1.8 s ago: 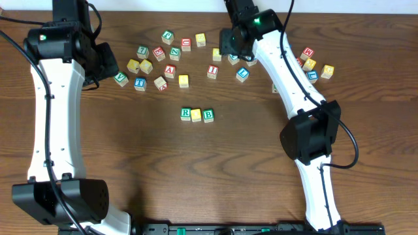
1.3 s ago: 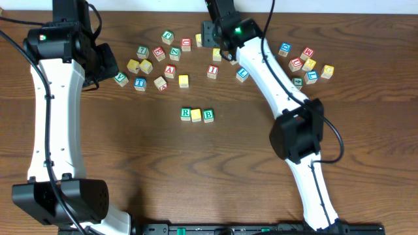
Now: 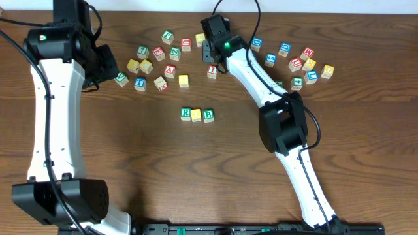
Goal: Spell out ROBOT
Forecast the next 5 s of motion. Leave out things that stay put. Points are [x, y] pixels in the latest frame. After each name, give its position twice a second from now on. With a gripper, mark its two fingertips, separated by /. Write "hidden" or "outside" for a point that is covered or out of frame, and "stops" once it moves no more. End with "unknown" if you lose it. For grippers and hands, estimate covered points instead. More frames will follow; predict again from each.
yellow O block: hidden hidden [235, 62] [230, 90] [223, 110] [222, 112] stops
robot's right gripper: [211, 49]/[220, 49] [218, 49]/[224, 49] [232, 50]/[238, 50] [224, 94]/[229, 93] [218, 105]/[223, 104] [217, 109]/[223, 108] [216, 110]/[224, 109] [215, 101]/[224, 100] [231, 99]/[243, 98] [234, 113]/[244, 111] [230, 117]/[239, 115]

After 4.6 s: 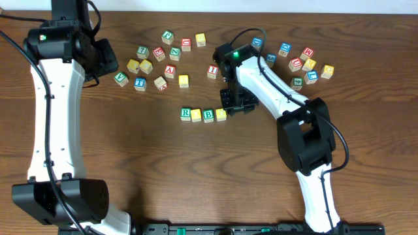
robot's right gripper: [233, 114]/[243, 112] [229, 116]/[239, 114] [228, 114]/[237, 112] [222, 116]/[231, 114] [222, 116]/[231, 114] [223, 100]/[232, 99] [233, 64]/[245, 65] [243, 55]/[257, 58] [270, 60]/[283, 64] [270, 62]/[283, 64] [267, 63]/[282, 66]

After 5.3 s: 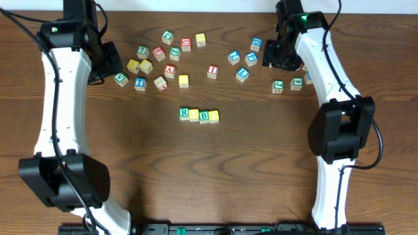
blue T block: [140, 84] [140, 84] [140, 84] [140, 84] [140, 85] [139, 82] [165, 82] [217, 95] [234, 106] [233, 111] [233, 116]
robot's left gripper: [101, 74]/[114, 69] [114, 76]/[127, 73] [132, 84]/[143, 82] [133, 80]/[144, 78] [136, 83]/[145, 82] [136, 83]/[143, 82] [164, 79]/[172, 78] [216, 90]/[224, 91] [232, 100]/[241, 100] [229, 108]/[237, 109] [229, 111]/[237, 111]
robot's right gripper: [266, 64]/[281, 67] [265, 64]/[282, 67] [264, 65]/[282, 68] [264, 65]/[282, 68] [264, 65]/[282, 68] [264, 65]/[282, 68] [264, 65]/[283, 68] [287, 63]/[306, 68] [292, 65]/[312, 71] stops

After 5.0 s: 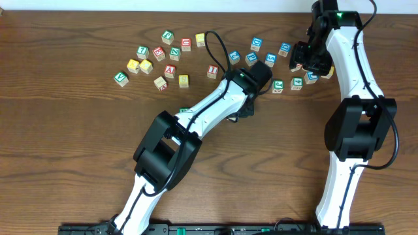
blue T block: [233, 116] [233, 116] [233, 116] [233, 116] [233, 116] [233, 116] [233, 116] [232, 116] [225, 117] [220, 117] [220, 117]
robot's left gripper: [229, 111]/[237, 111] [228, 112]/[238, 111] [226, 112]/[239, 112] [198, 73]/[214, 72] [131, 79]/[147, 74] [132, 100]/[147, 95] [134, 102]/[149, 97] [136, 102]/[150, 97] [136, 102]/[151, 97] [136, 101]/[150, 96] [85, 81]/[99, 71]
robot's right gripper: [292, 67]/[312, 72] [292, 67]/[312, 72] [292, 67]/[312, 72] [290, 69]/[308, 73] [260, 81]/[276, 81] [243, 106]/[258, 103] [242, 113]/[257, 110] [241, 117]/[256, 115] [232, 117]/[248, 114] [228, 113]/[240, 111] [197, 72]/[210, 70]

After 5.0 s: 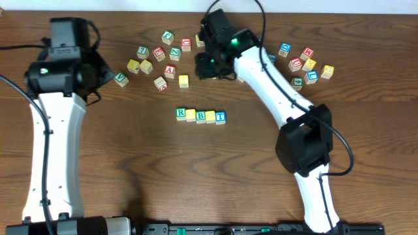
green R block: [181, 114] [181, 114] [181, 114] [182, 114] [187, 115] [195, 113] [200, 112] [204, 111] stops
yellow O block: [191, 116] [191, 116] [191, 116] [191, 116] [197, 116] [204, 115] [210, 114] [213, 113] stops
green B block: [201, 117] [201, 117] [201, 117] [201, 117] [207, 117] [214, 116] [219, 116] [223, 116] stops
yellow O block: [210, 117] [210, 117] [210, 117] hidden hidden hidden hidden hidden [234, 117] stops
blue T block: [220, 117] [220, 117] hidden hidden hidden hidden hidden hidden [244, 119] stops
robot's left gripper: [85, 81]/[99, 71] [68, 88]/[82, 77] [70, 91]/[84, 81] [71, 92]/[85, 82] [71, 92]/[85, 82] [71, 92]/[85, 82] [71, 92]/[85, 82] [72, 92]/[85, 82] [82, 88]/[94, 81] [107, 88]/[121, 82] [107, 86]/[124, 79]
robot's right gripper: [197, 72]/[210, 70] [160, 98]/[167, 96] [160, 108]/[167, 106] [164, 111]/[172, 109] [171, 115]/[178, 114] [179, 113]/[186, 112] [186, 111]/[192, 111] [190, 112]/[197, 111] [195, 94]/[206, 93] [244, 92]/[252, 91] [248, 116]/[248, 116]

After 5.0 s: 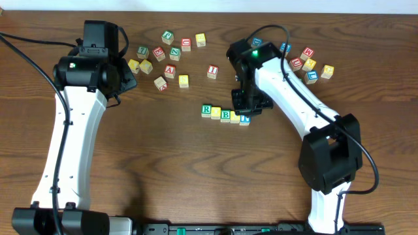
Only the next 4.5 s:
robot's right gripper: [248, 116]/[248, 116] [245, 128]/[245, 128] [243, 127]/[243, 127] [244, 125]/[244, 125] [238, 127]/[238, 127] [235, 123]/[235, 123] [232, 126]/[232, 126] [225, 122]/[225, 122] [225, 121]/[225, 121] [239, 110]/[239, 110]

